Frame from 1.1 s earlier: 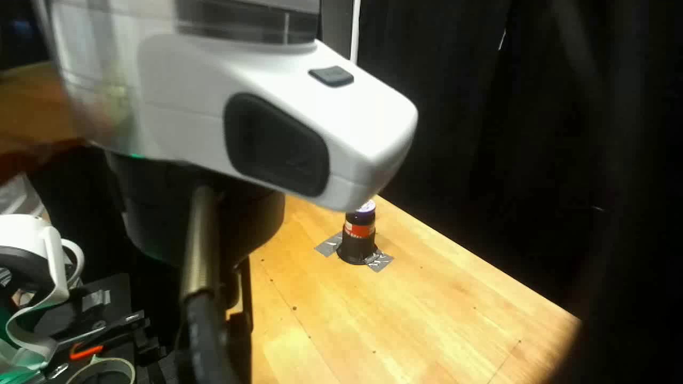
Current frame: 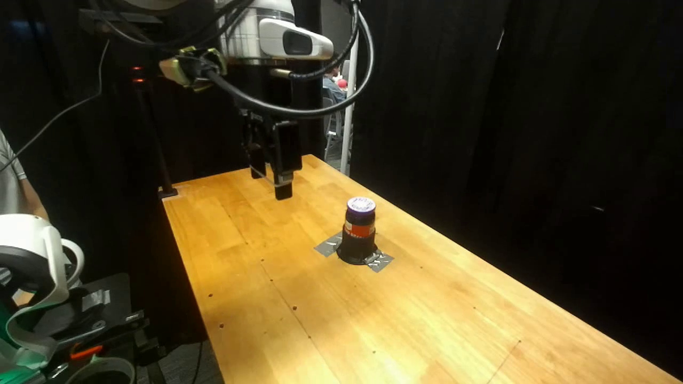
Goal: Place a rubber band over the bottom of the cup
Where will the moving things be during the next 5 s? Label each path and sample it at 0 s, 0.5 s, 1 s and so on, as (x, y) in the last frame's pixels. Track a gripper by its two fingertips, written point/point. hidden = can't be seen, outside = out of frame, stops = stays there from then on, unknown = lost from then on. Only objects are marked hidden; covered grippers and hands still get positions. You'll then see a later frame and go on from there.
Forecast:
thin rubber band: (269, 178) (323, 180) (358, 187) (371, 195) (371, 204) (362, 209) (353, 211) (348, 215) (347, 219) (349, 224) (351, 225)
gripper: (285, 198)/(261, 179) (340, 186)/(314, 172) (373, 202)/(348, 187) (387, 207)/(363, 192) (383, 219)/(360, 203) (371, 224)/(348, 208) (364, 227)/(340, 209) (352, 236)/(325, 215) (355, 247)/(328, 228) (355, 250)/(330, 231) (358, 254)/(335, 235)

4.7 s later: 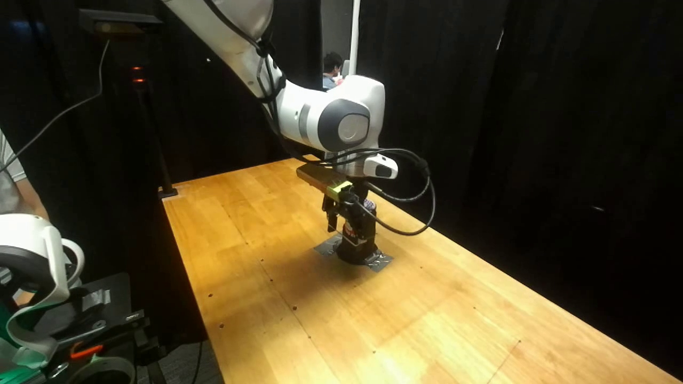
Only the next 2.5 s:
gripper: (356, 250)/(332, 232) (356, 254)/(337, 238) (341, 247)/(335, 241) (330, 229)/(328, 227) (321, 221)/(319, 219) (332, 197)/(331, 195)

